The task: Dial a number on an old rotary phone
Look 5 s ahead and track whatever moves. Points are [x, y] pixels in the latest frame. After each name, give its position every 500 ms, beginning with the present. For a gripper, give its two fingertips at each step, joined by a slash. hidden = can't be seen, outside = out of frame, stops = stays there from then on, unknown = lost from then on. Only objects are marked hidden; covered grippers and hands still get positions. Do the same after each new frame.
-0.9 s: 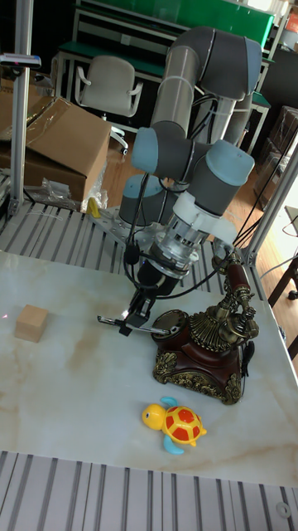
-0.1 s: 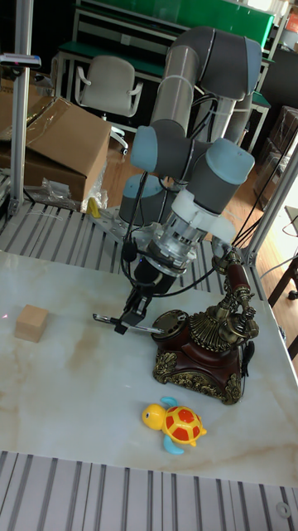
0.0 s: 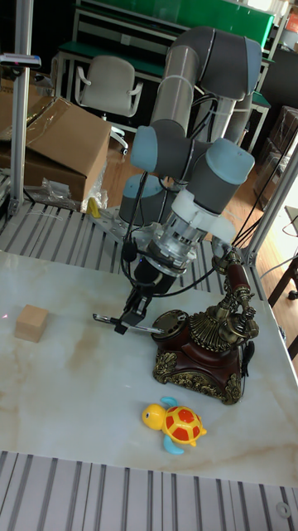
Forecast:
black and clear pen: [129, 325] [140, 313] [147, 308] [148, 311] [142, 314] [126, 317] [111, 320] [96, 322] [83, 323] [72, 323] [66, 323]
black robot gripper: [119, 330]/[122, 321] [130, 318]/[132, 309] [137, 312]/[139, 303] [138, 316]/[140, 307] [132, 319]/[134, 310] [117, 322]/[119, 313] [102, 325]/[104, 316] [86, 327]/[89, 318] [73, 328]/[76, 319] [62, 328]/[65, 319] [55, 328]/[59, 319]

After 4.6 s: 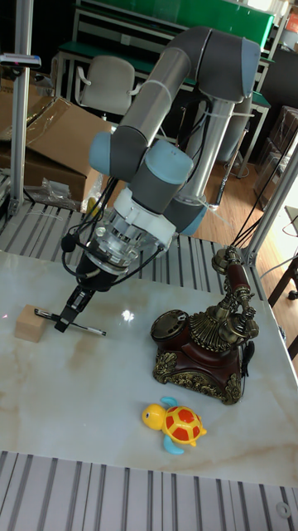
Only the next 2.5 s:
black and clear pen: [70, 323] [65, 323] [59, 323] [57, 326] [56, 329] [55, 332]
black robot gripper: [60, 328]/[63, 319] [54, 328]/[58, 319] [49, 329]/[53, 320] [51, 328]/[56, 315] [54, 326]/[61, 309] [58, 325]/[65, 304]

